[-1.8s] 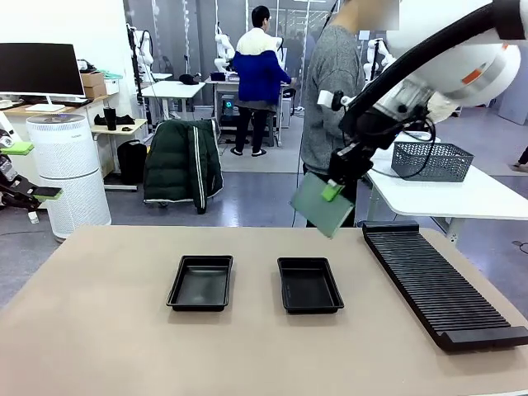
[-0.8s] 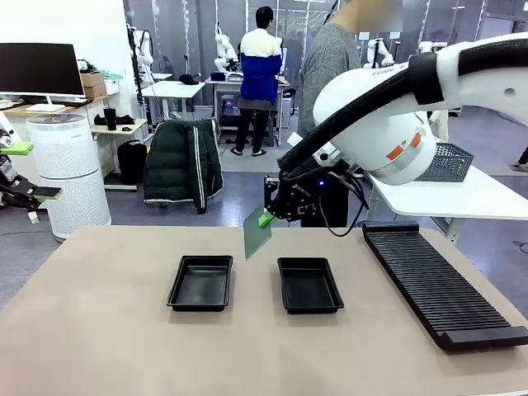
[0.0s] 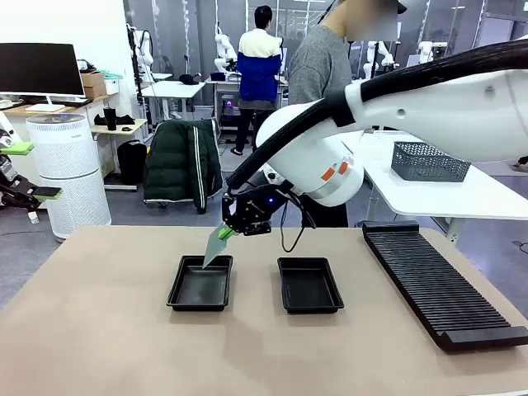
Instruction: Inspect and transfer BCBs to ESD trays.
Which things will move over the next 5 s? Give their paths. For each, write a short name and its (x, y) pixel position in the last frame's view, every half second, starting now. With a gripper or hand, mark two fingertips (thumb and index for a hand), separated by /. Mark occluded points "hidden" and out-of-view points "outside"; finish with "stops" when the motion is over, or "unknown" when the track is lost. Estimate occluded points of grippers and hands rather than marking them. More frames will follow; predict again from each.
green circuit board: (216, 244) (204, 254) (196, 264) (191, 269) (187, 268) (189, 271) (190, 272) (191, 275) (194, 278) (199, 283) (202, 288)
robot's right gripper: (222, 237)/(221, 237) (210, 245)/(209, 244) (200, 259)/(199, 258) (191, 264)/(191, 263) (195, 264)/(194, 264) (194, 265)/(193, 265) (197, 264)/(196, 264) (197, 268)/(196, 267) (200, 273)/(196, 270) (211, 275)/(192, 264) (225, 273)/(193, 261)

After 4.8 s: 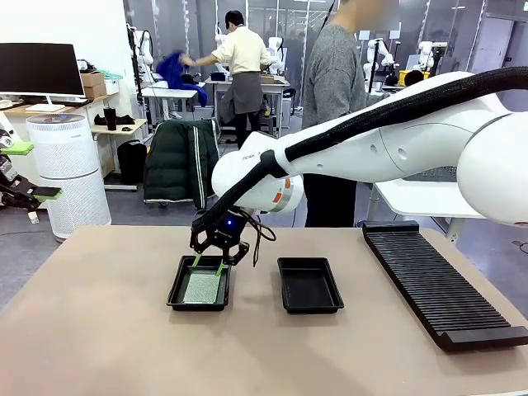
robot's left gripper: (31, 152)/(59, 192) (31, 152)/(59, 192) (31, 152)/(59, 192) (31, 152)/(59, 192) (31, 152)/(59, 192) (31, 152)/(59, 192) (31, 152)/(59, 192) (31, 152)/(59, 192) (55, 155)/(72, 192) (115, 159)/(107, 192) (163, 186)/(141, 212)
robot's right gripper: (220, 274)/(192, 261) (230, 271)/(196, 261) (239, 263)/(202, 256) (249, 248)/(210, 244) (250, 245)/(212, 241) (249, 246)/(211, 241) (249, 246)/(211, 241) (249, 246)/(211, 241) (252, 241)/(214, 234) (265, 238)/(228, 225) (269, 245)/(235, 227)

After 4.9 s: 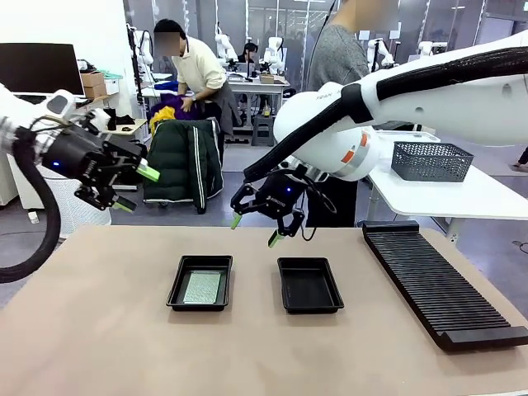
hand on the left: outside outside outside outside outside outside outside outside outside (434, 147)/(438, 153) (424, 154)/(429, 160)
robot's left gripper: (157, 179)/(137, 207) (184, 209)/(154, 228) (189, 231)/(156, 241) (191, 247)/(157, 251) (191, 256)/(157, 258) (189, 263)/(155, 265) (192, 272)/(158, 273) (193, 275)/(161, 274) (192, 280)/(168, 280) (187, 280)/(171, 279) (184, 281)/(176, 280)
robot's right gripper: (268, 244)/(233, 227) (278, 245)/(245, 225) (283, 247)/(252, 226) (280, 245)/(251, 223) (278, 243)/(248, 220) stops

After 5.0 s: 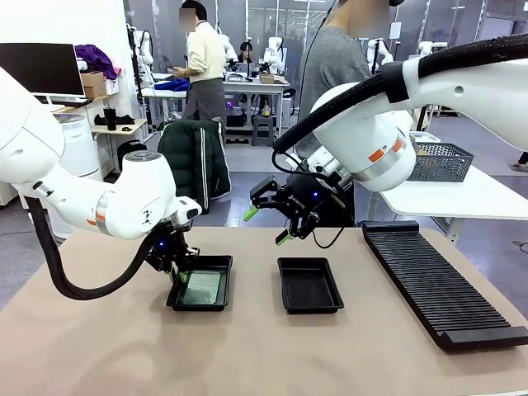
green circuit board: (202, 288) (200, 290) (200, 290) (195, 289) (188, 287) (182, 285) (154, 286) (126, 286) (97, 290) (83, 291) (81, 291)
black plastic tray: (200, 283) (198, 285) (198, 285) (194, 284) (186, 283) (179, 281) (149, 281) (120, 281) (88, 284) (74, 285) (72, 286)
hand on the left: (424, 154)/(429, 160) (431, 151)/(436, 157) (431, 118)/(439, 122) outside outside outside outside outside outside outside outside
robot's left gripper: (184, 281)/(176, 280) (181, 281)/(179, 280) (181, 281)/(179, 280) (181, 280)/(180, 280) (178, 278)/(177, 278) (161, 277)/(160, 277) (132, 275)/(131, 275) (102, 276)/(101, 276) (69, 280)/(67, 280) (53, 280)/(52, 280) (57, 279)/(49, 280)

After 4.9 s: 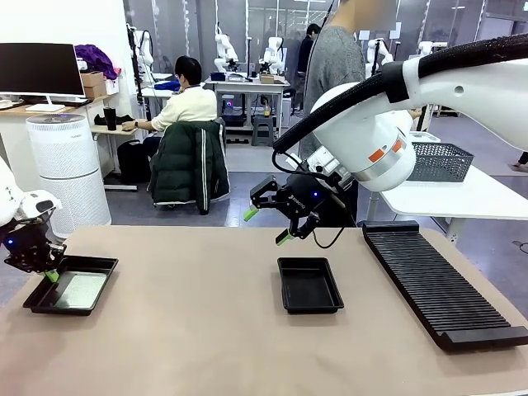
hand on the left: outside (427, 106)/(432, 111) (429, 112)/(434, 115) (430, 115)/(435, 116) (431, 116)/(437, 120) (433, 113)/(440, 119) (433, 110)/(441, 117) (432, 110)/(441, 117) (431, 111)/(440, 117) (426, 115)/(433, 120) (419, 120)/(425, 125)
robot's left gripper: (54, 280)/(52, 280) (66, 276)/(39, 279) (68, 272)/(37, 276) (64, 256)/(27, 260) (56, 230)/(16, 232) (58, 210)/(16, 211) (59, 205)/(18, 205) stops

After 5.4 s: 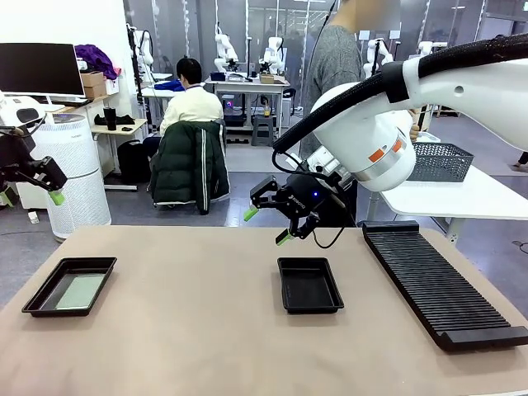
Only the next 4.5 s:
green circuit board: hidden hidden hidden hidden hidden hidden (426, 240) (431, 256) (434, 268) (435, 268)
hand on the right: outside outside outside outside outside outside (417, 229)/(416, 236) (421, 245)/(421, 252) (420, 254)/(423, 264) (377, 216)/(379, 225)

